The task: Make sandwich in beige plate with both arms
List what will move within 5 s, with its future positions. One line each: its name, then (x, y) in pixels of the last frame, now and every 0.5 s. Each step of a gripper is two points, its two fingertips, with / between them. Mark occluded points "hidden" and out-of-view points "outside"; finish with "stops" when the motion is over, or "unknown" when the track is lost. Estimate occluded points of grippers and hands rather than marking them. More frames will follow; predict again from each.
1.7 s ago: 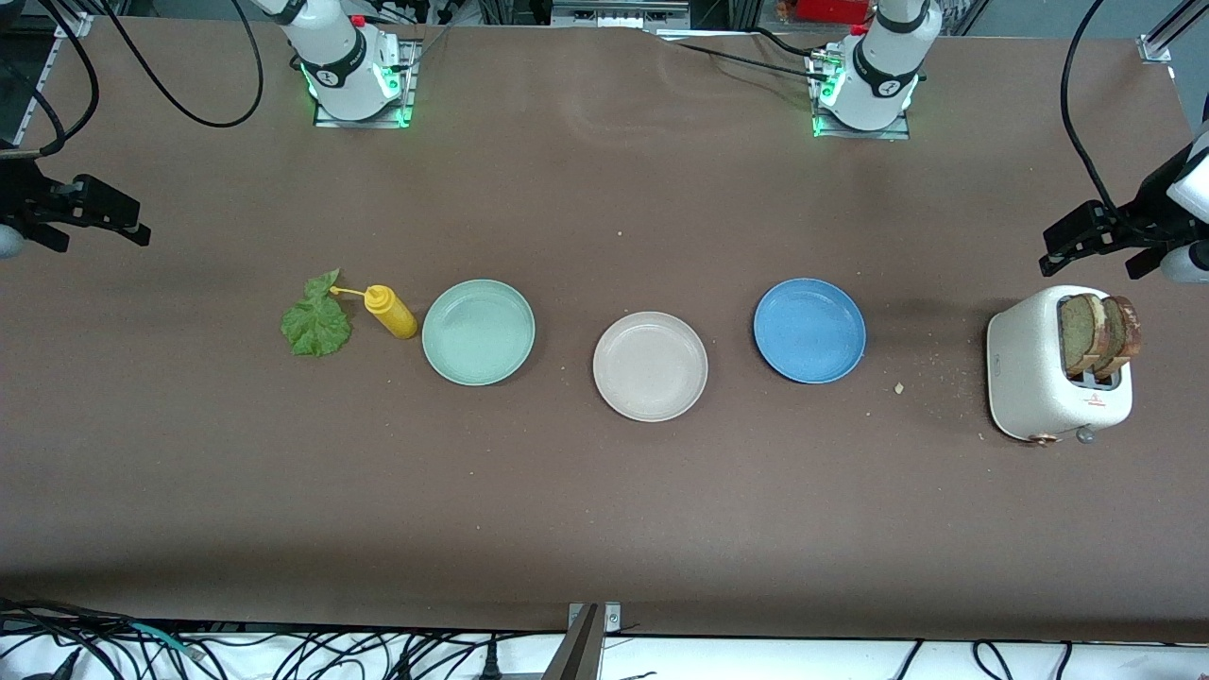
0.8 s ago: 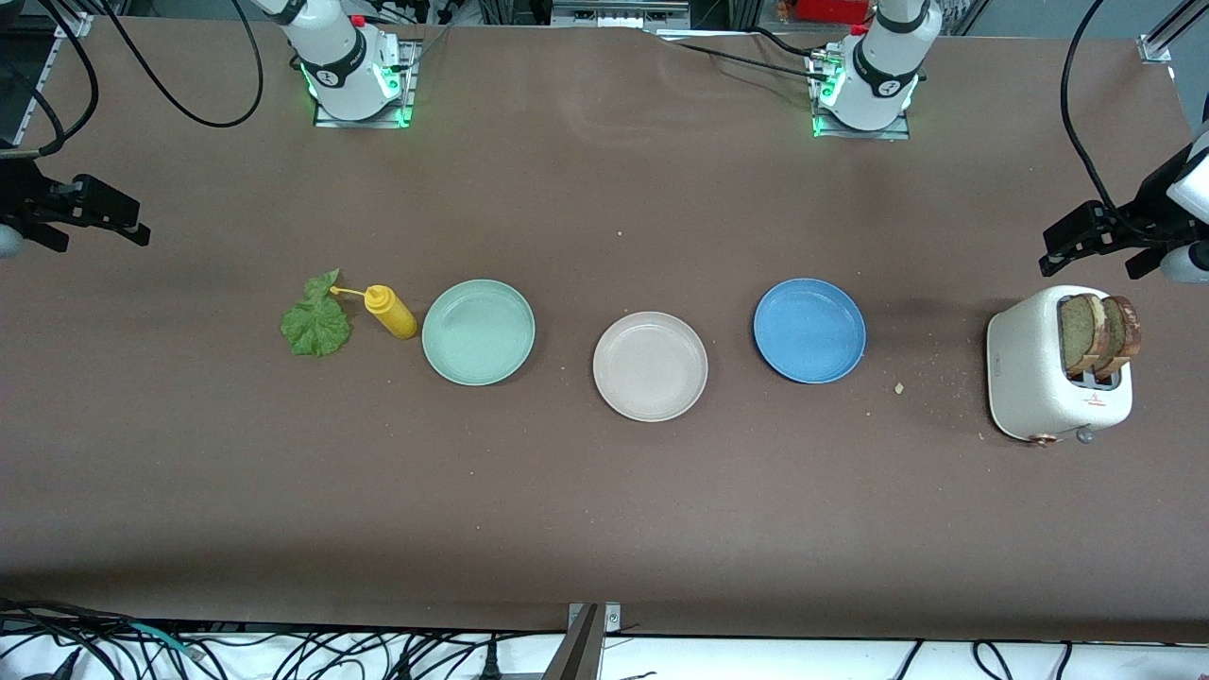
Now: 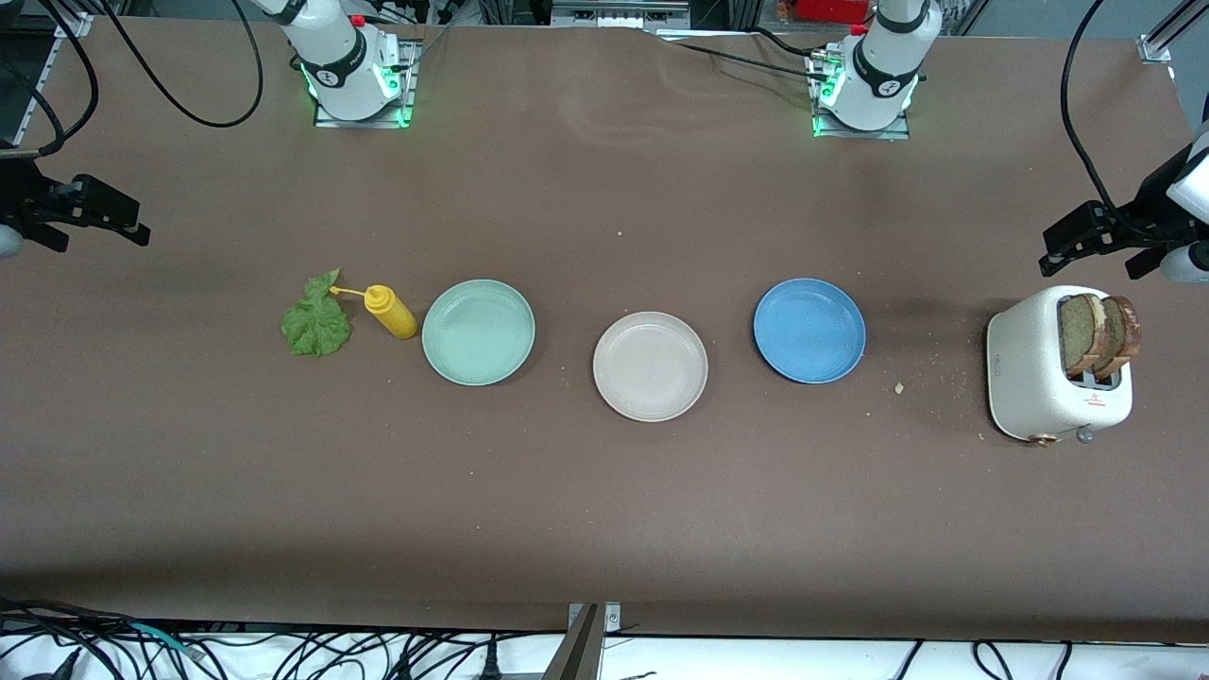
robot's right gripper: (68, 245)/(144, 239) (68, 245)/(143, 239) (68, 244)/(143, 239) (68, 244)/(143, 239) (68, 244)/(143, 239) (68, 244)/(143, 239) (67, 244)/(143, 239) (70, 245)/(146, 239) (67, 254)/(144, 248) (92, 271)/(166, 265) (101, 277)/(174, 270)

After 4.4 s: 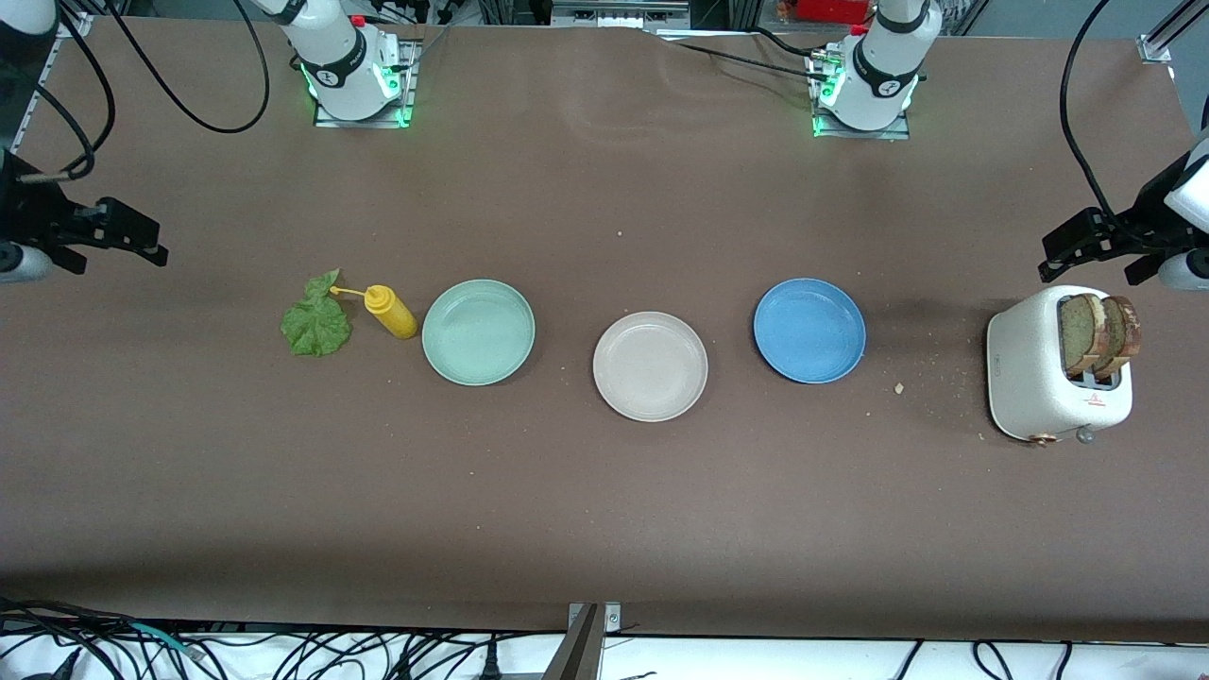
robot's left gripper: (1045, 274)/(1124, 276) (1045, 274)/(1124, 277) (1046, 274)/(1125, 277) (1080, 284)/(1159, 288) (1069, 319)/(1140, 322) (1072, 329)/(1140, 334) (1058, 327)/(1121, 332) (1060, 325)/(1122, 330) (1052, 328)/(1107, 331) (1067, 329)/(1095, 330) (1091, 332)/(1099, 333)
robot's right gripper: (85, 266)/(161, 259) (100, 277)/(174, 270) (106, 281)/(179, 274) (117, 289)/(188, 283) (131, 289)/(200, 279) (146, 290)/(210, 275) (164, 294)/(218, 270) (207, 312)/(245, 276) (247, 325)/(272, 278) (258, 329)/(270, 274) (297, 332)/(302, 279)

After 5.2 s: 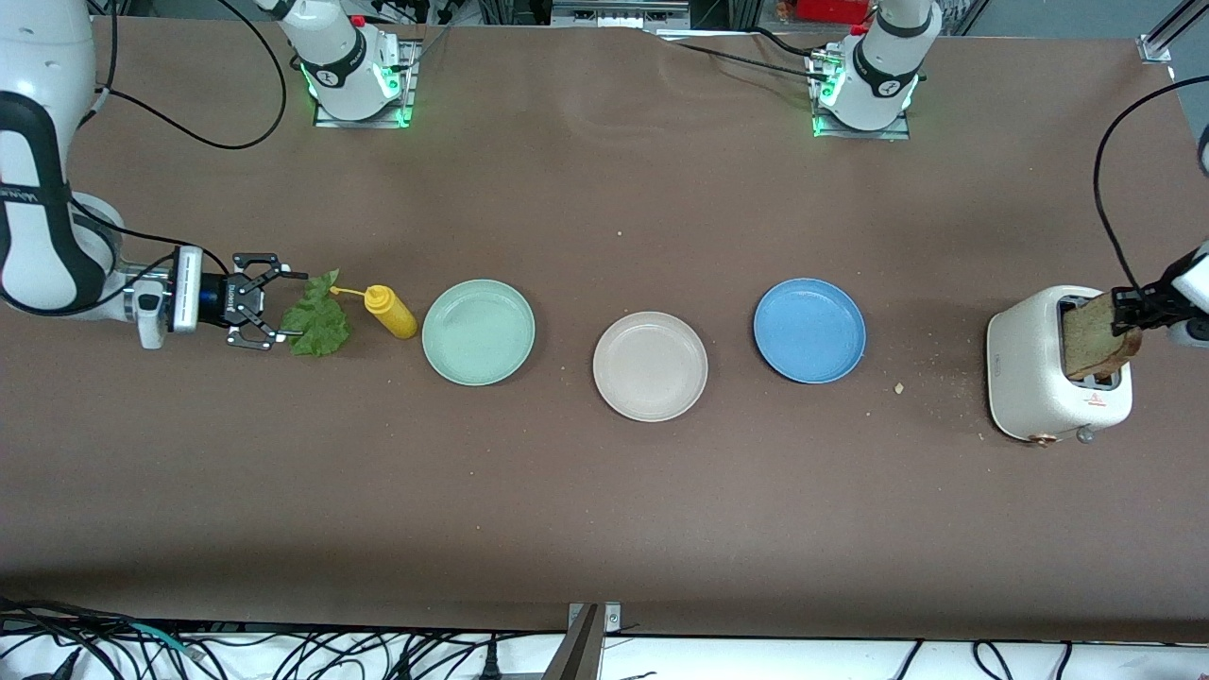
bread slice: (1096, 334) (1121, 322) (1022, 315) (894, 306) (771, 302) (691, 328) (655, 345) (648, 354) (651, 360) stops
yellow mustard bottle: (389, 310) (389, 310) (389, 310) (388, 314) (384, 319) (354, 329) (310, 340) (320, 365) (358, 381) (409, 382) (449, 369)
robot's left gripper: (1116, 329)/(1123, 330) (1150, 310)/(1156, 311) (1041, 306)/(1046, 308) (909, 300)/(912, 302) (789, 303)/(791, 305) (707, 336)/(709, 336) (668, 350)/(671, 351) (664, 354)/(667, 355) (663, 359)/(679, 363) (684, 371)/(707, 376) (722, 386)/(750, 393)
robot's right gripper: (306, 331)/(309, 278) (349, 333)/(350, 285) (386, 337)/(388, 290) (399, 330)/(401, 301) (395, 320)/(396, 315) (367, 330)/(367, 328) (322, 341)/(322, 339) (321, 361)/(321, 359) (365, 378)/(365, 376) (413, 374)/(414, 373) (443, 360)/(444, 358)

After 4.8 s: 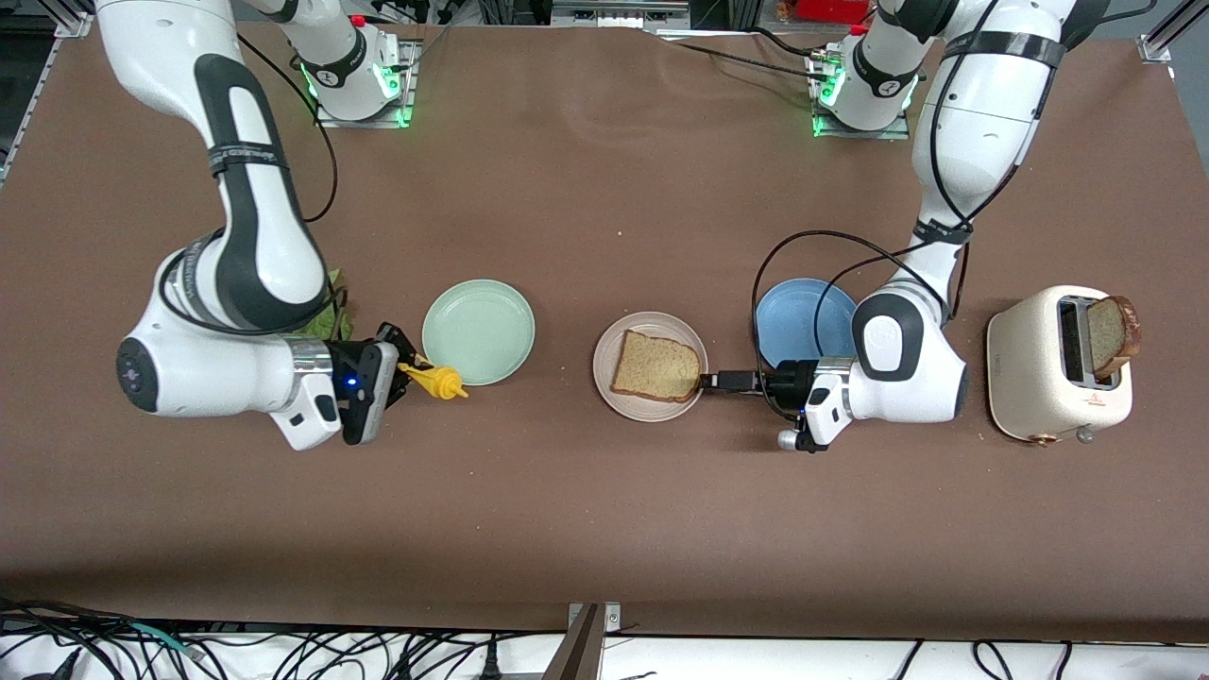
yellow mustard bottle: (433, 380) (472, 354) (508, 330) (544, 314) (554, 315) (522, 343) (478, 377) (445, 392) (412, 369) (380, 337) (381, 327)
robot's left gripper: (701, 381)/(726, 385) (770, 384)/(804, 392) (852, 369)/(897, 379) (927, 362)/(979, 371) (969, 345)/(1028, 355) (1000, 318)/(1066, 327) (1004, 313)/(1072, 322) (1008, 310)/(1076, 319) stops
robot's right gripper: (427, 369)/(428, 368) (473, 347)/(473, 345) (511, 334)/(512, 332) (556, 318)/(557, 317) (553, 325)/(553, 324) (513, 342)/(514, 340) (456, 371)/(457, 369) (450, 392)/(451, 390) (422, 374)/(422, 372) (383, 333)/(383, 331) (393, 327)/(393, 325)

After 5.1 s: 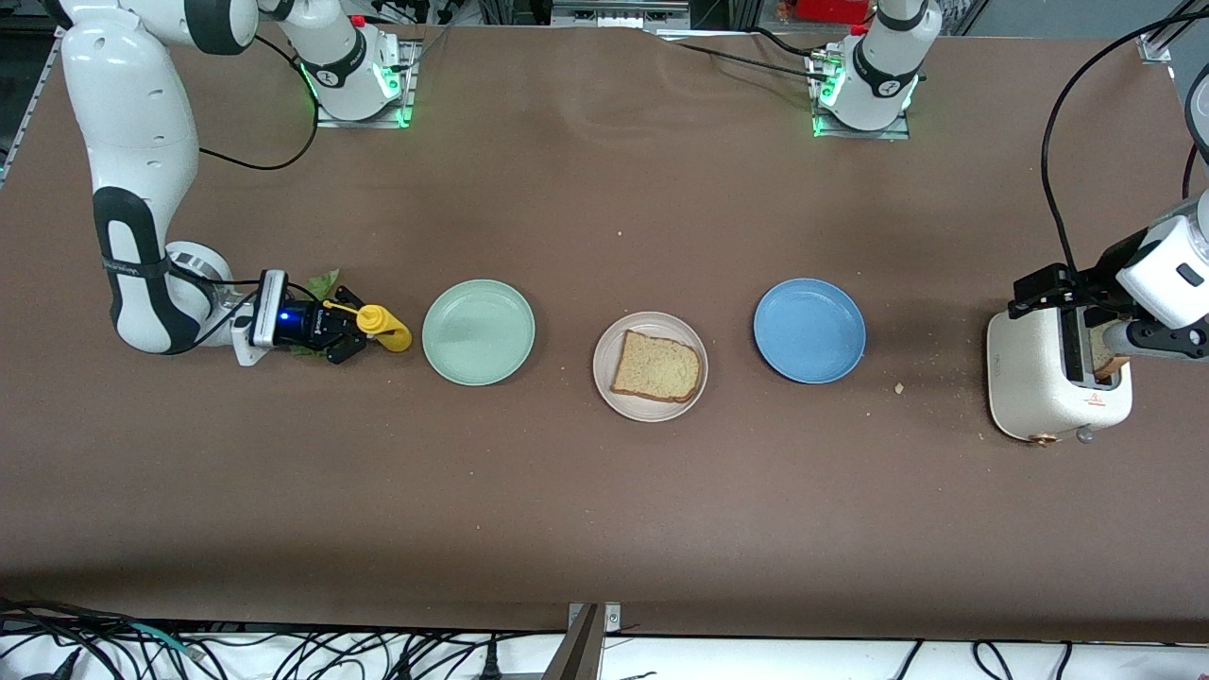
robot's left gripper: (1013, 310)/(1083, 318) (1014, 310)/(1083, 318) (1037, 310)/(1112, 316) (1047, 311)/(1122, 316) (1071, 325)/(1145, 331) (1078, 330)/(1149, 336) (1087, 334)/(1157, 341) stops
robot's right gripper: (393, 328)/(394, 325) (397, 332)/(398, 325) (383, 345)/(386, 304) (311, 359)/(307, 306) (262, 361)/(260, 307) (241, 353)/(255, 298) (235, 352)/(250, 299) (242, 345)/(267, 295) (239, 347)/(275, 305) (277, 334)/(313, 299) (283, 333)/(319, 299)

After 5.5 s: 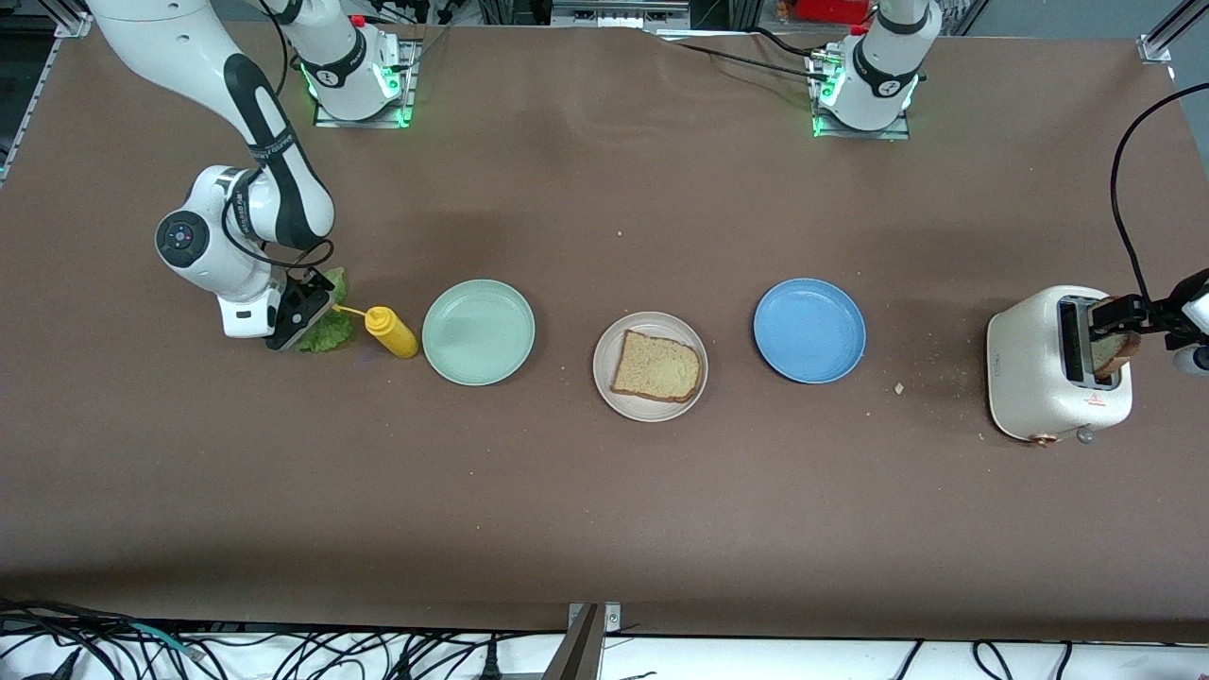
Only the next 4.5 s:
green lettuce leaf: (323, 315) (329, 319) (309, 323) (282, 329) (342, 317) (413, 308) (518, 313) (597, 325) (623, 345) (648, 357)
robot's left gripper: (1094, 334)/(1165, 342) (1092, 335)/(1163, 342) (1092, 335)/(1162, 343) (1091, 335)/(1162, 343) (1090, 335)/(1161, 343) (1090, 335)/(1161, 343) (1092, 335)/(1163, 343) (1104, 335)/(1173, 339) (1092, 328)/(1156, 332) (1085, 323)/(1139, 327)
robot's right gripper: (296, 333)/(325, 304) (313, 325)/(321, 316) (309, 329)/(315, 322) (264, 333)/(271, 325) (263, 321)/(272, 315) (397, 300)/(407, 297) (509, 309)/(519, 308) (593, 313)/(602, 314) (619, 344)/(627, 346) (640, 351)/(650, 353)

